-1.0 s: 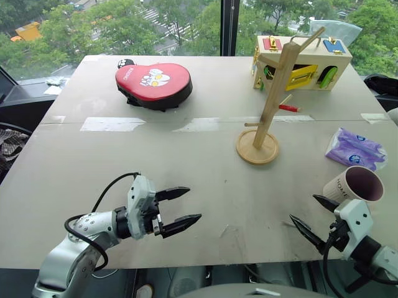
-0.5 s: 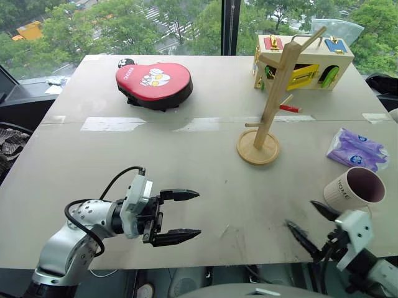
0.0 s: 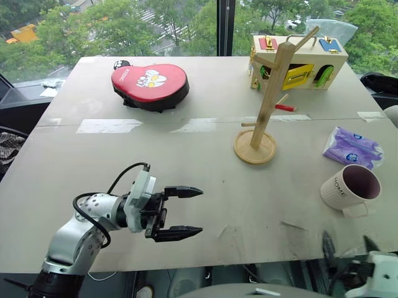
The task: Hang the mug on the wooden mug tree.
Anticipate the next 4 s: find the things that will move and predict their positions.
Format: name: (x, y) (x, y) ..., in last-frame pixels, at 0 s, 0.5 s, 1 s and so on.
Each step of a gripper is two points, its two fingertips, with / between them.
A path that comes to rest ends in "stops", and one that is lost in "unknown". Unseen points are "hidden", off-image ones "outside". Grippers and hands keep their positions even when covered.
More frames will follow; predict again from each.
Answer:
pale pink HOME mug: (351, 189) (351, 189) (352, 188) (354, 182) (351, 177) (331, 147) (299, 128) (280, 129) (285, 138)
wooden mug tree: (269, 101) (269, 101) (269, 101) (269, 101) (269, 101) (269, 101) (272, 101) (281, 102) (290, 104)
left gripper: (203, 192)/(203, 229) (207, 192)/(207, 230) (208, 189)/(209, 226) (209, 187)/(210, 224) (208, 182)/(211, 218) (199, 170)/(206, 203) (192, 172)/(202, 203) (190, 167)/(202, 199) (182, 156)/(195, 189)
right gripper: (325, 231)/(364, 235) (340, 225)/(378, 234) (344, 208)/(381, 218) (357, 200)/(391, 210) (366, 189)/(373, 191) (352, 146)/(356, 142) (317, 115)/(320, 108) (298, 120)/(303, 109) (305, 131)/(317, 113)

